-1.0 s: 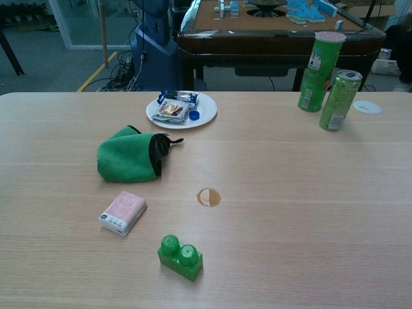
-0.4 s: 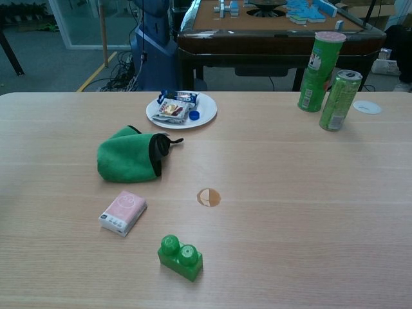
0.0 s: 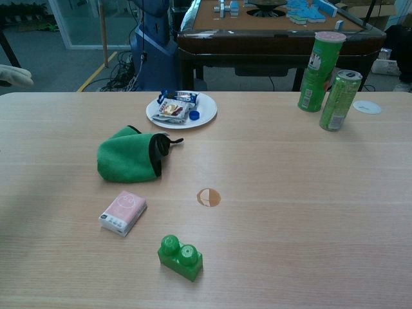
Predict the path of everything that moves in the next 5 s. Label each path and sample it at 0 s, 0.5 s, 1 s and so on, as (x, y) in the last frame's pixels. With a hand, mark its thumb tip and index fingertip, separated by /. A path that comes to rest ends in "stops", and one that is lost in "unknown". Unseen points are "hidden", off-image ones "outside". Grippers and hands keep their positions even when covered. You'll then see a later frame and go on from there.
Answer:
green cloth with black trim: (133, 156) (133, 156) (133, 156) (132, 157) (137, 163) (169, 166) (207, 199) (205, 209) (187, 178) (173, 167) (208, 192)
five-fingered robot hand: (0, 151)/(33, 83) (70, 158)/(101, 103) (98, 164)/(125, 117) (121, 165)/(140, 130) (140, 171)/(147, 147) (174, 170)/(178, 143) (210, 203)/(217, 175) (212, 213)/(218, 185) (189, 184)/(196, 156) (178, 173)/(184, 147) (216, 200)/(220, 174)

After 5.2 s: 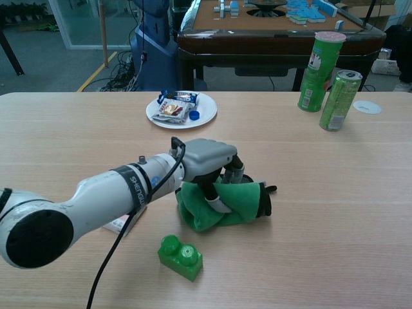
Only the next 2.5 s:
green cloth with black trim: (223, 203) (191, 178) (159, 146) (146, 141) (144, 146) (144, 146)
five-fingered robot hand: (230, 211)/(234, 185) (194, 185)/(200, 159) (156, 146)/(160, 121) (139, 135)/(151, 100) (134, 130)/(148, 83) (85, 126)/(97, 69)

